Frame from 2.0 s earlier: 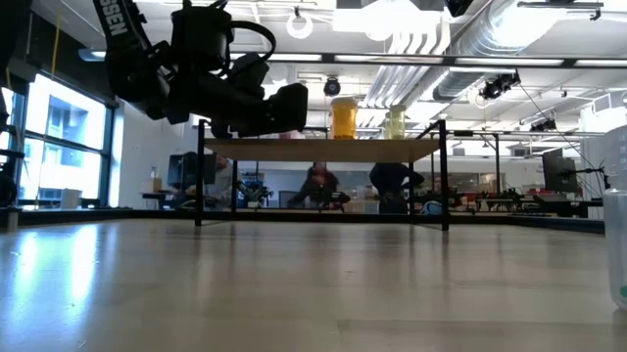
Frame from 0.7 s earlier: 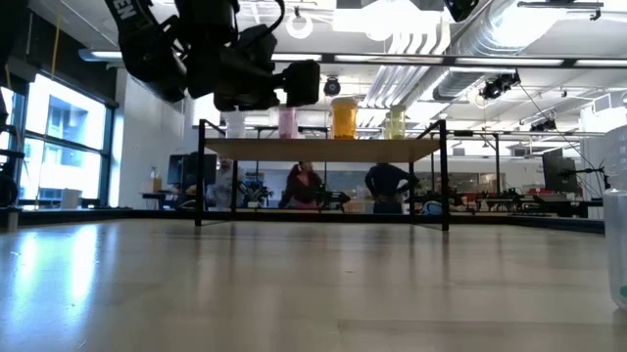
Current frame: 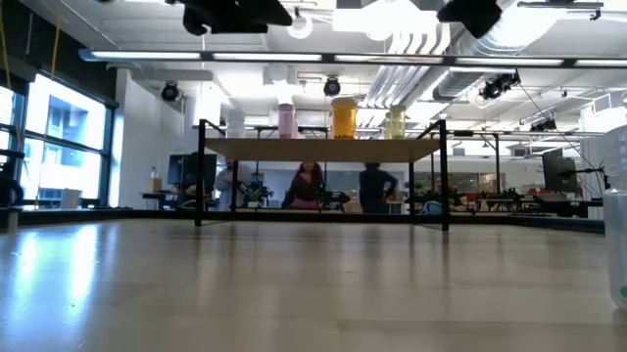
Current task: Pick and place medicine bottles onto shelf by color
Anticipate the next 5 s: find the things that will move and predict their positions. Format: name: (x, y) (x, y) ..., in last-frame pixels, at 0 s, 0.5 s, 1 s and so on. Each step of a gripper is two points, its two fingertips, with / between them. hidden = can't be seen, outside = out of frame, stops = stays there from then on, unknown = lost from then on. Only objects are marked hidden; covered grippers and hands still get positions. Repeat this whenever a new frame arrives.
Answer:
robot's left gripper: (269, 28)/(292, 23) (282, 41)/(289, 15) (288, 66)/(295, 44) (291, 56)/(300, 31) (292, 58)/(300, 24) stops
robot's right gripper: outside/(440, 18) (532, 67)/(496, 90) outside outside outside outside outside outside/(616, 277) outside/(600, 290) outside outside

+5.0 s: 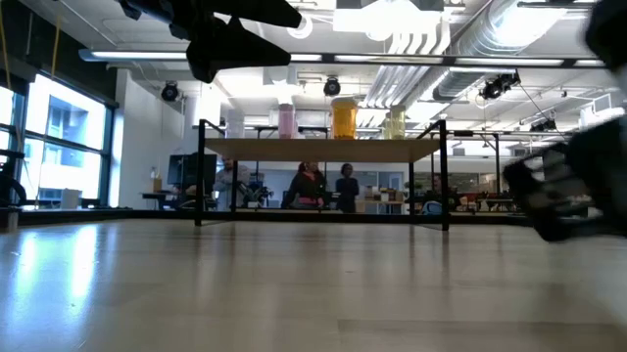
clear medicine bottle: hidden (413, 92) (342, 90) (333, 128) (319, 116) (312, 111) (308, 109) (299, 98) (266, 87) (251, 104) (238, 118)
robot's left gripper: (291, 58)/(301, 24) (292, 56)/(299, 18) (293, 52)/(294, 7) (296, 94)/(292, 59) (312, 113)/(312, 84) (318, 99)/(320, 74) (319, 94)/(320, 81) (311, 85)/(313, 72) (270, 64)/(276, 57) (249, 76)/(256, 71) (244, 115)/(252, 114)
robot's right gripper: outside (414, 103)/(393, 130) (342, 95)/(332, 110) (341, 156)/(332, 164) (320, 138)/(316, 150) (310, 124)/(307, 139) (306, 126)/(305, 139) (334, 109)/(330, 127) (392, 57)/(382, 73) (405, 50)/(392, 65) (404, 53)/(392, 68)

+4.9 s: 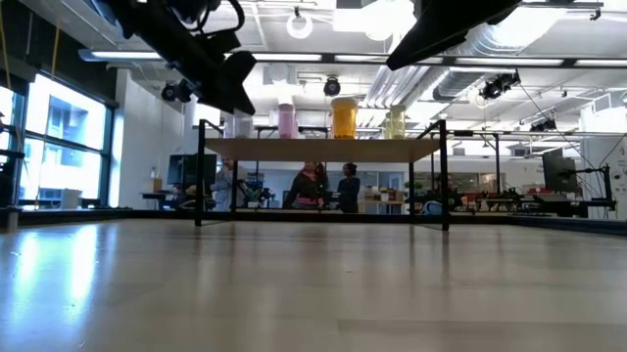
clear medicine bottle: (238, 118) (236, 118) (233, 118) (224, 116) stops
robot's left gripper: (244, 113)/(253, 112) (241, 115)/(250, 115) (240, 110)/(248, 109) (225, 110)/(234, 108) (221, 114)/(230, 113) (220, 113)/(234, 111) (217, 101)/(232, 98) (217, 58)/(225, 41) (194, 30)/(192, 8) (181, 47)/(172, 23) (172, 87)/(163, 68)
robot's right gripper: (404, 53)/(392, 68) (404, 53)/(392, 68) (405, 55)/(393, 69) (406, 55)/(393, 69) (406, 55)/(393, 70) (406, 55)/(393, 70) (408, 59)/(395, 72) (428, 32)/(411, 47) outside (491, 43)/(486, 59) (506, 57)/(500, 72)

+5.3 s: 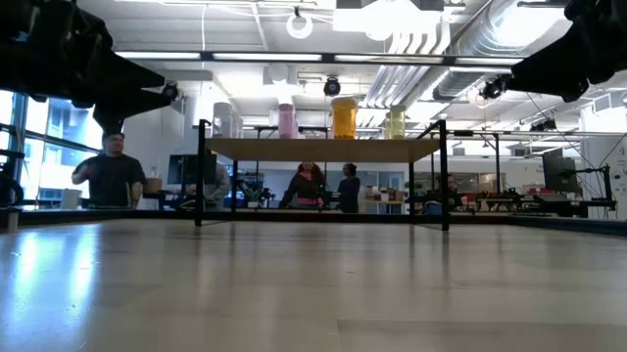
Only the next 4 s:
robot's right gripper: (510, 71)/(505, 86) (514, 84)/(509, 98) (516, 104)/(509, 117) (523, 102)/(512, 118) stops

